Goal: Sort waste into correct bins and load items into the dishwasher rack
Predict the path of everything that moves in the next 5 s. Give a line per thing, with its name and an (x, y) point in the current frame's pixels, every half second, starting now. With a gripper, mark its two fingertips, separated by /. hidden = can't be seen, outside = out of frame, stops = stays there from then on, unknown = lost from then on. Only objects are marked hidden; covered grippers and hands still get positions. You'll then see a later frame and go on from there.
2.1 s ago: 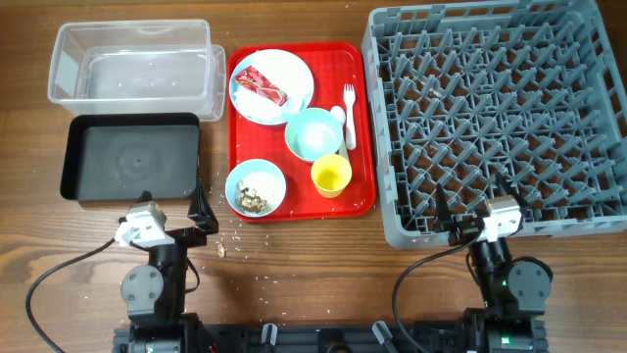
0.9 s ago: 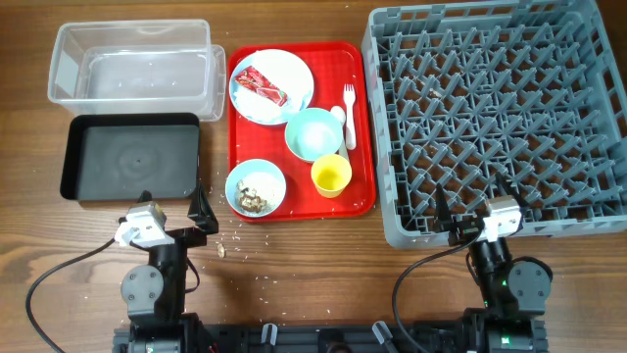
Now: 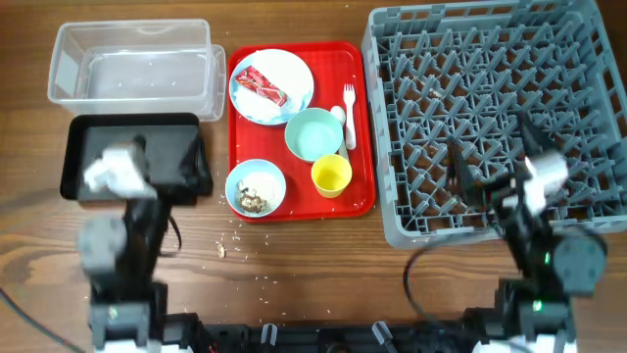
red wrapper: (262, 86) (262, 86) (263, 87) hidden hidden hidden (112, 83) stops
white napkin: (272, 86) (272, 86) (276, 90) (281, 95) (207, 69) (157, 58) (158, 71) stops
light blue bowl: (256, 187) (256, 187) (256, 187) (256, 187) (256, 187) (256, 187) (256, 187) (254, 184) (216, 168) (148, 143) (128, 128)
rice and food scraps: (257, 192) (257, 192) (257, 192) (257, 192) (257, 192) (257, 192) (257, 192) (256, 189) (214, 177) (143, 163) (130, 167)
robot's left gripper: (143, 135)/(198, 135) (213, 49)/(260, 39) (256, 88)/(292, 64) (273, 93)/(275, 92) (210, 26)/(210, 26) (133, 82)/(158, 56) (250, 140)/(285, 132) (282, 182)/(287, 182) (253, 154)/(253, 154) (150, 130)/(150, 130) (105, 108)/(105, 108)
robot's right gripper: (450, 143)/(518, 117) (429, 84)/(479, 67) (425, 92)/(473, 78) (424, 98)/(471, 85) (424, 98)/(471, 85) (424, 97)/(471, 85) (424, 94)/(471, 84) (424, 100)/(469, 91) stops

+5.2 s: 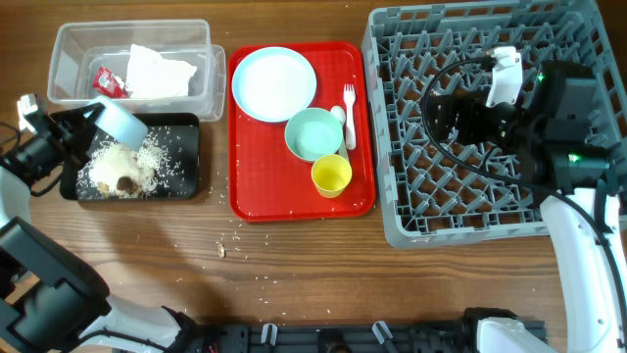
light blue bowl: (121, 122) (121, 121) (163, 111) (234, 127) (260, 171) stops
yellow cup: (331, 176) (331, 176) (331, 176) (331, 176) (331, 176) (331, 176) (331, 176) (339, 172) (331, 130) (323, 99) (365, 113)
robot's left gripper: (103, 107)/(103, 107) (103, 106)/(103, 106) (104, 101)/(103, 101) (278, 118)/(278, 118) (284, 168)/(286, 168) (285, 155)/(300, 154) (311, 158)/(327, 162) (322, 164)/(325, 165) (314, 108)/(314, 108) (309, 105)/(309, 105) (301, 99)/(306, 93)
robot's right gripper: (424, 100)/(469, 91) (423, 103)/(468, 96) (424, 99)/(469, 91) (424, 95)/(470, 87) (424, 98)/(469, 91) (424, 98)/(469, 91) (424, 98)/(469, 91) (424, 98)/(469, 92) (394, 98)/(416, 69) (324, 124)/(330, 102) (393, 95)/(410, 91)

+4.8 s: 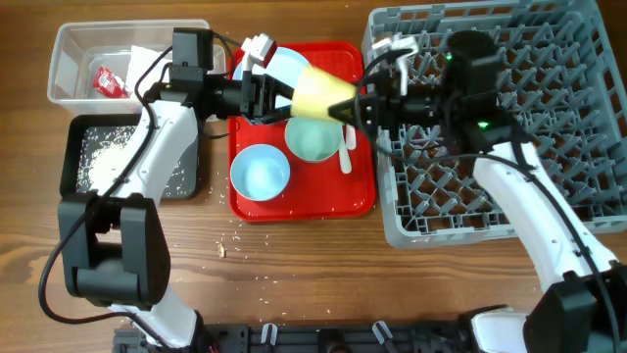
mint green bowl: (313, 134) (313, 134) (313, 134) (313, 134) (314, 134) (335, 106) (417, 4) (420, 14) (405, 27) (405, 28) (398, 47)
yellow cup: (323, 95) (427, 139) (425, 196) (421, 205) (418, 213) stops
robot's left gripper: (310, 106)/(308, 102) (256, 105)/(272, 98) (244, 106)/(262, 99) (244, 105)/(261, 99) (208, 92)/(233, 83) (187, 94)/(224, 78) stops
robot's right gripper: (331, 111)/(337, 94) (425, 145)/(455, 150) (416, 185)/(446, 189) (397, 155)/(437, 159) (328, 114)/(351, 113) (341, 123)/(341, 123) outside outside (405, 28)/(425, 10) (377, 41)/(411, 25) (294, 127)/(314, 122)

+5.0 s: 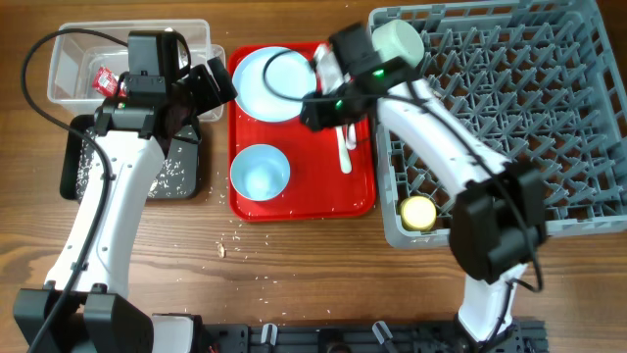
light blue plate: (274, 84) (274, 84) (274, 84) (274, 84) (274, 84) (274, 84) (274, 84) (271, 104) (324, 45) (460, 43) (451, 51)
light blue bowl: (261, 173) (272, 162) hidden hidden (446, 99) (427, 114) (412, 137) (408, 143) stops
robot's left gripper: (183, 97)/(228, 77) (182, 97)/(227, 77) (182, 97)/(227, 77) (182, 97)/(227, 77) (99, 91)/(142, 58) stops
robot's right gripper: (300, 118)/(320, 113) (291, 155)/(292, 154) (465, 82)/(466, 82) (472, 84)/(473, 84) (463, 87)/(465, 86) (405, 123)/(422, 110) (301, 41)/(332, 35) (306, 92)/(317, 92) (336, 45)/(336, 45) (537, 15)/(538, 15) (500, 12)/(512, 3)

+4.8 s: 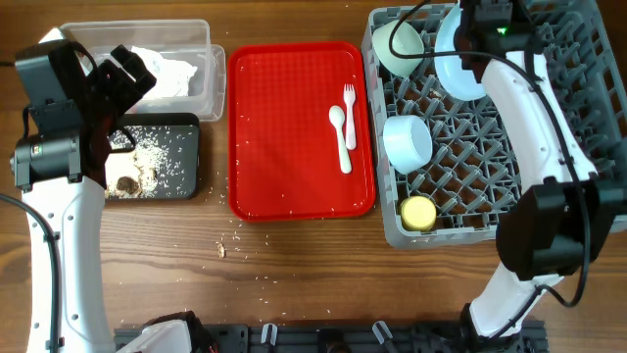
light blue plate: (463, 53) (427, 47) (422, 48) stops
white plastic spoon: (341, 138) (341, 138) (341, 138) (341, 138) (343, 142) (385, 127) (447, 116) (446, 153) hidden hidden hidden
robot's right gripper: (515, 8)/(515, 8) (450, 34)/(495, 5) (360, 38)/(383, 22) (323, 103)/(340, 100) (334, 108)/(343, 107) (335, 106)/(336, 106) (483, 79)/(484, 79) (447, 83)/(460, 88) (326, 89)/(340, 86) (340, 89)/(353, 87) (342, 103)/(355, 101)

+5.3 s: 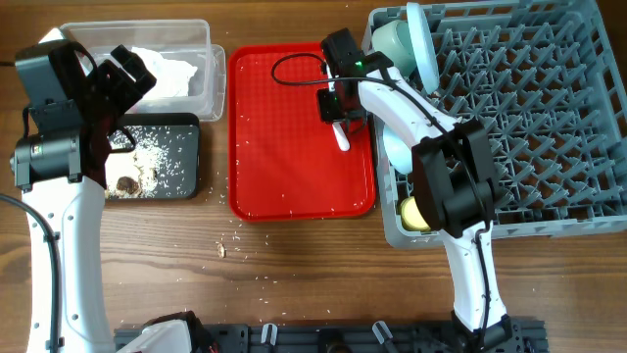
white plastic fork: (335, 119) (338, 118) (398, 111) (471, 103) (454, 172) stops
robot's left gripper: (96, 94)/(139, 59) (96, 94)/(139, 59) (96, 94)/(139, 59) (96, 94)/(139, 59) (96, 94)/(139, 59) (96, 94)/(139, 59) (96, 94)/(139, 59) (96, 94)/(139, 59) (96, 94)/(139, 59) (97, 103)/(140, 68) (133, 176)/(174, 151)
robot's right gripper: (329, 106)/(339, 104) (326, 87)/(336, 86) (336, 96)/(336, 95) (489, 51)/(490, 52) (468, 101)/(487, 111) (469, 76)/(530, 86) (491, 85)/(564, 79) (460, 171)/(517, 166) (449, 180)/(501, 176) stops

